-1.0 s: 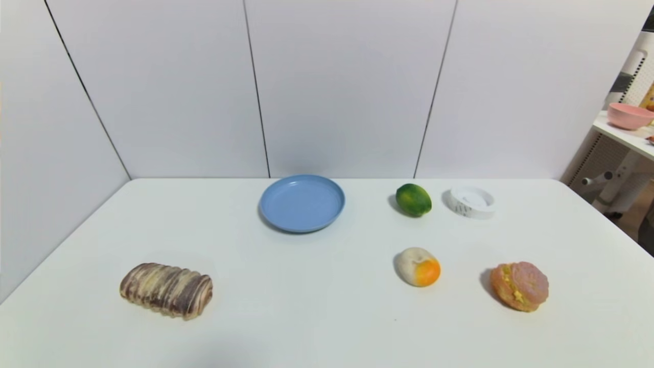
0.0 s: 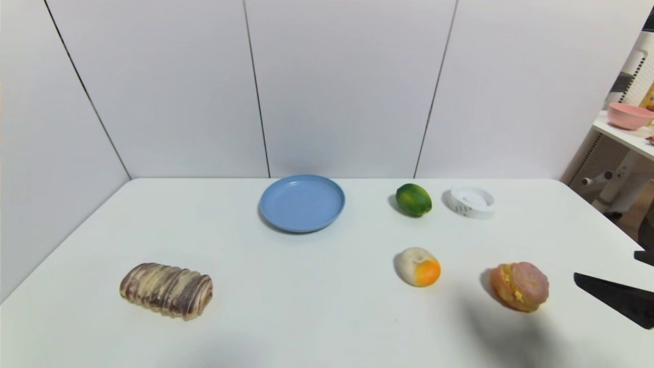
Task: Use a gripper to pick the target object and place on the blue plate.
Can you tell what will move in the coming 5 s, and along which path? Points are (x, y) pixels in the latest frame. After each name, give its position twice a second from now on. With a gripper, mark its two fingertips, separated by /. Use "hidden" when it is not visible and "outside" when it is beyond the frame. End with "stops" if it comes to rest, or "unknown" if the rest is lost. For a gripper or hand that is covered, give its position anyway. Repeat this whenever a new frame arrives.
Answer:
pink cream puff: (519, 286) (519, 286) (519, 286) (519, 286) (519, 287) (515, 274) (493, 224) (415, 170) (341, 171) (320, 182) (317, 180)
robot's right gripper: (573, 274)/(633, 253) (520, 263)/(573, 249) (508, 276)/(559, 264) (502, 284)/(552, 274) (497, 285)/(537, 277) (506, 284)/(528, 280) (492, 221)/(512, 217) (405, 164)/(421, 158) (323, 169)/(338, 162) (311, 189)/(326, 181) (305, 191)/(332, 177)

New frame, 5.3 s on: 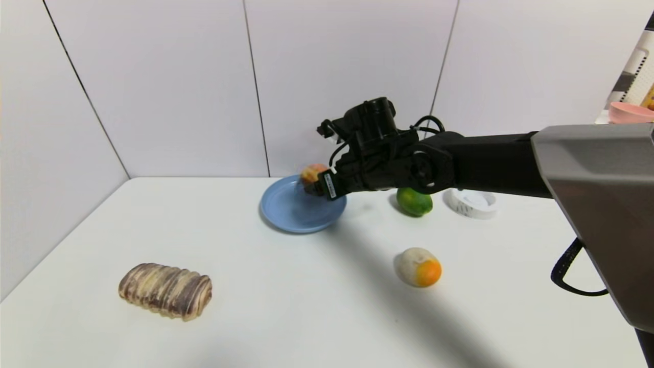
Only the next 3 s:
pink cream puff: (316, 178) (295, 186) (289, 190) stops
robot's right gripper: (306, 186)/(338, 171) (372, 190)/(409, 175) (532, 242)/(587, 230) (635, 329)/outside outside outside outside

